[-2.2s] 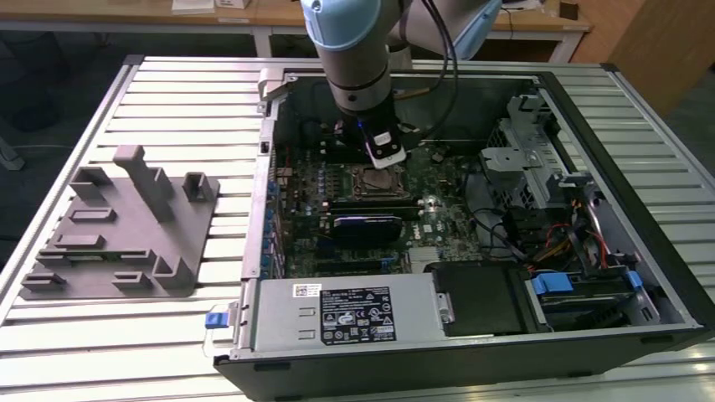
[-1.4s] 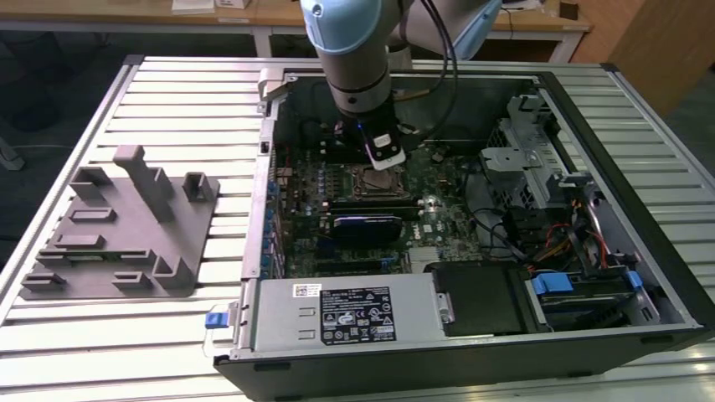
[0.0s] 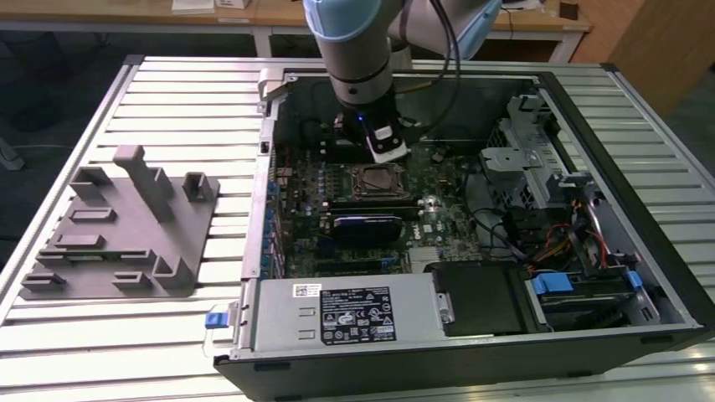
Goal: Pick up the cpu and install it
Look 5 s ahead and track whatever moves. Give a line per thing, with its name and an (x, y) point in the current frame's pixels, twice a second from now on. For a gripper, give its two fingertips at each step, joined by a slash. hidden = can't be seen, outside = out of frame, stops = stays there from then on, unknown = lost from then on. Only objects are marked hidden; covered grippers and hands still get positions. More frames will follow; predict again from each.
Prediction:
gripper: (381, 164)/(380, 164) (382, 165)/(381, 165) (383, 173)/(383, 173) (383, 174)/(383, 174) (379, 175)/(379, 175) (377, 176)/(377, 176) (377, 175)/(377, 175) (378, 179)/(377, 179) (379, 186)/(379, 186) stops

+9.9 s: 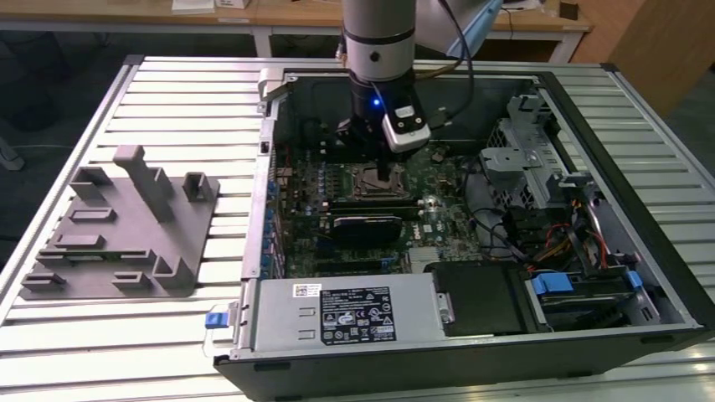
gripper: (385, 187)/(385, 187) (386, 190)/(385, 190) (386, 191)/(386, 191) (386, 194)/(386, 194) (386, 194)/(386, 194) (385, 195)/(384, 195) (383, 196)/(382, 196) (381, 196)/(381, 196) (380, 197)/(379, 197) stops

